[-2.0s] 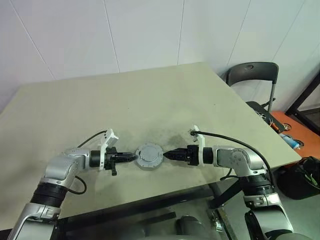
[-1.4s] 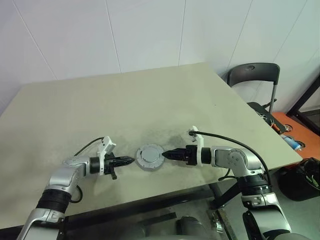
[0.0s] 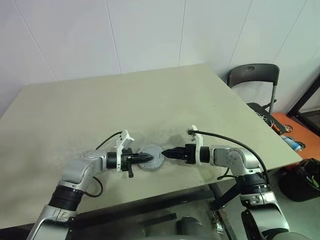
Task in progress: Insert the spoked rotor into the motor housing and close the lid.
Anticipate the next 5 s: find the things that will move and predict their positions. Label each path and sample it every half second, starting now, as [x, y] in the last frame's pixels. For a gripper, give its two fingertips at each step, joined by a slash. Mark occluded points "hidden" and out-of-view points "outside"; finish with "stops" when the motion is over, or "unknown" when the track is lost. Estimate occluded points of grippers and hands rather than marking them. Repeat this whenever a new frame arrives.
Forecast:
grey round motor housing with lid: [150, 157] [150, 157] [150, 157] [149, 156] [148, 154] [148, 153] [148, 152] [146, 149] [145, 148] [145, 125] [142, 113]
left gripper: [154, 157]/[151, 159] [150, 155]/[147, 157] [146, 154]/[143, 155] [145, 153]/[142, 155] [143, 152]/[140, 155] [142, 152]/[139, 154] [142, 151]/[139, 154] [133, 140]/[130, 143] [121, 127]/[119, 129] [111, 123]/[109, 126] [115, 123]/[112, 130]
right gripper: [161, 152]/[163, 155] [162, 152]/[166, 156] [163, 151]/[170, 158] [157, 152]/[164, 159] [149, 150]/[157, 157] [148, 149]/[154, 157] [150, 149]/[154, 155] [149, 143]/[152, 151] [150, 143]/[152, 151] [150, 120]/[151, 130] [148, 108]/[148, 119]

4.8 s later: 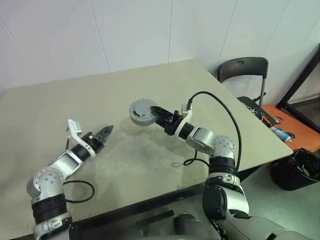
grey round motor housing with lid: [144, 113] [139, 114] [137, 115] [137, 116] [137, 116] [139, 117] [140, 113] [139, 110] stops
left gripper: [114, 125]/[110, 131] [117, 120]/[114, 127] [121, 115]/[119, 124] [127, 111]/[125, 122] [133, 108]/[130, 121] [135, 108]/[132, 121] [135, 105]/[133, 117] [132, 102]/[131, 114] stops
right gripper: [150, 107]/[150, 118] [145, 109]/[145, 119] [142, 109]/[143, 120] [142, 110]/[143, 121] [142, 110]/[143, 121] [143, 110]/[144, 121] [144, 107]/[145, 118] [143, 102]/[144, 114] stops

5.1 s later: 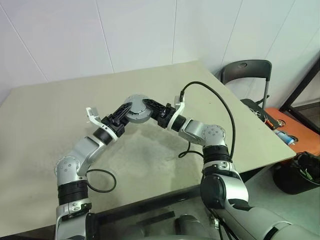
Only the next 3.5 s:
grey round motor housing with lid: [138, 109] [147, 113] [152, 112] [116, 120] [81, 128] [59, 138] [53, 145] [53, 145]
left gripper: [132, 102]/[130, 113] [142, 106]/[139, 118] [146, 105]/[144, 117] [111, 113]/[110, 124] [76, 121]/[77, 132] [55, 132]/[57, 142] [55, 140]/[57, 149] [2, 137]/[2, 143]
right gripper: [142, 100]/[143, 112] [141, 104]/[146, 117] [152, 95]/[155, 109] [154, 97]/[157, 110] [157, 100]/[159, 111] [158, 103]/[161, 113] [160, 103]/[163, 113] [158, 106]/[161, 116]

